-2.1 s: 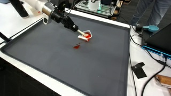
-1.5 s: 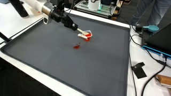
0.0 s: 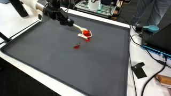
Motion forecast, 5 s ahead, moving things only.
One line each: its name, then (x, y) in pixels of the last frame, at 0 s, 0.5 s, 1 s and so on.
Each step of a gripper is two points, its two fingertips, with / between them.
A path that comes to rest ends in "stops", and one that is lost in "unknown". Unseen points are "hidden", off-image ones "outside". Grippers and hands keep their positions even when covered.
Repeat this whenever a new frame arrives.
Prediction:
cream plastic spoon: (79, 27) (76, 22) (71, 14) (66, 7) (60, 5) (56, 10) (54, 15) (55, 15) (60, 13) (67, 14) (71, 18)
dollop of red sauce: (86, 32) (83, 26) (79, 19) (75, 13) (67, 11) (68, 30) (71, 46) stops
gripper: (74, 25)/(74, 24) (69, 19)/(69, 18) (64, 11)/(64, 9) (59, 4)/(59, 2) outside (48, 4)/(48, 3) (47, 7)/(47, 6) (48, 7)/(49, 6) (53, 3)/(55, 2) (65, 3)/(67, 3) (70, 5)/(72, 6)

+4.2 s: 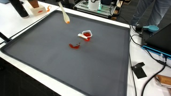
cream plastic spoon: (64, 12) (69, 16) (73, 20) (78, 24) (76, 30) (76, 35) (76, 39) (73, 41) (71, 42) (71, 40) (71, 37)
gripper: (57, 2)/(59, 2) (68, 4)/(70, 4) (72, 7)/(74, 8) (79, 15)/(81, 16) (80, 23)/(82, 25) (80, 30)/(82, 31) (80, 35)/(82, 36) (76, 36)/(78, 37) (74, 36)/(75, 37) (71, 33)/(73, 34) (70, 29)/(72, 30)

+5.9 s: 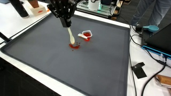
cream plastic spoon: (71, 35) (71, 33) (71, 32) (72, 32) (74, 32) (74, 33) (74, 33) (73, 32) (73, 29) (72, 24) (73, 19)
gripper: (67, 27)/(69, 27) (66, 25)/(68, 25) (65, 25)/(67, 24) (67, 26)/(68, 25) (68, 27)/(69, 26) (69, 27)/(70, 27) (69, 28)/(70, 27) (68, 27)/(69, 26) (68, 23)/(69, 22) (67, 17)/(68, 17) (68, 10)/(70, 10)

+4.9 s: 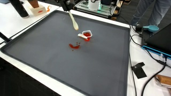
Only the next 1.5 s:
cream plastic spoon: (73, 19) (74, 14) (75, 12) (75, 11)
gripper: (68, 11)/(69, 11) (69, 5)/(72, 5) (71, 1)/(73, 1) (72, 0)/(74, 1)

